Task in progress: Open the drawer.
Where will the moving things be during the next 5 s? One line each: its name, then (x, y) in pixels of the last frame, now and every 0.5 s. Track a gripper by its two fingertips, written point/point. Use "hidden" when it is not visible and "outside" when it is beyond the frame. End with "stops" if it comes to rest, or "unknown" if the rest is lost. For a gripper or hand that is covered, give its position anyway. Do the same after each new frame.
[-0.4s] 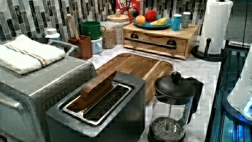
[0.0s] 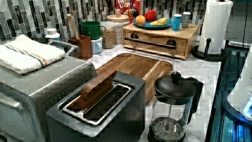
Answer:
black robot gripper: (114, 11)/(131, 8) (117, 15)/(133, 11) (120, 18)/(135, 13) (124, 21)/(137, 16) (129, 24)/(140, 18) (132, 27)/(141, 21) (133, 33)/(140, 26) (137, 42)/(145, 35) (144, 53)/(151, 45) (144, 55)/(151, 47) (143, 54)/(151, 48)

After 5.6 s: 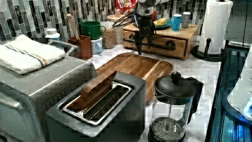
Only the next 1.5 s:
wooden drawer with black handle: (154, 44) (151, 47) (147, 50) (145, 51)
black robot gripper: (140, 55)/(149, 49) (134, 59)/(143, 53) (127, 64)/(136, 57) (122, 67)/(132, 59)

